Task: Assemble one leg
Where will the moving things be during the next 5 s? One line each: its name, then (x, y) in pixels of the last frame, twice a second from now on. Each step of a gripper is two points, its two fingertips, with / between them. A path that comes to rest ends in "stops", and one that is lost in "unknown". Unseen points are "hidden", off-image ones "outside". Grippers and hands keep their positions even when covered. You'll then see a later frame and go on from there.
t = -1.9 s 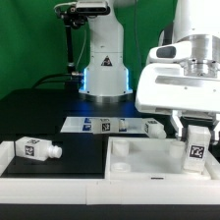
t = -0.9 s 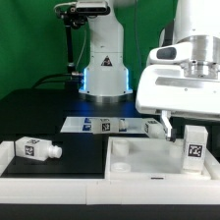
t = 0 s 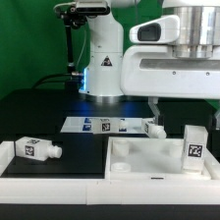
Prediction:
white table leg with tags: (195, 150) (195, 150) (189, 148) (192, 150) (195, 151) (198, 152) (200, 152) (200, 152) (198, 153) (200, 153) (201, 153)
white square tabletop: (156, 160) (156, 160) (153, 159) (156, 161) (159, 162) (159, 163) (159, 163) (159, 163) (159, 163) (160, 163) (161, 163)
gripper: (165, 125)/(209, 127) (170, 135)/(213, 138) (177, 138)/(203, 141) (181, 139)/(198, 142) (191, 139)/(199, 143) (185, 137)/(207, 145) (176, 139)/(215, 146) (181, 141)/outside (192, 141)/(210, 144) (198, 140)/(209, 146) (199, 140)/(209, 148)

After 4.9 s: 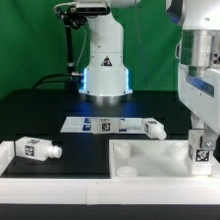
white square tabletop: (161, 163) (161, 163) (161, 163) (161, 160) (161, 158) (161, 157) (161, 163) stops
gripper: (200, 141)/(206, 147) (185, 139)/outside (181, 141)/outside (187, 143)/(214, 147) (194, 141)/(211, 147) (202, 141)/(206, 148) (197, 142)/(210, 154) (184, 145)/outside (180, 139)/outside (166, 139)/(210, 142) (177, 136)/outside

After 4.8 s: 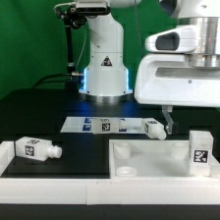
white table leg with tags: (201, 154) (200, 154) (200, 154) (201, 153) (201, 154) (201, 154) (200, 154) (200, 154) (198, 154) (190, 153) (191, 153)
white square tabletop: (161, 163) (161, 163) (161, 163) (161, 162) (161, 163) (161, 163) (161, 163) (161, 163) (160, 161) (154, 159) (155, 160)
gripper: (178, 134)/outside (178, 136)/outside (192, 139)/(218, 142) (197, 138)/(214, 143) (202, 138)/(211, 145) (202, 139)/(207, 146) (193, 139)/outside (184, 142)/outside (191, 146)/(211, 148) (182, 144)/(200, 148) (182, 138)/(206, 144)

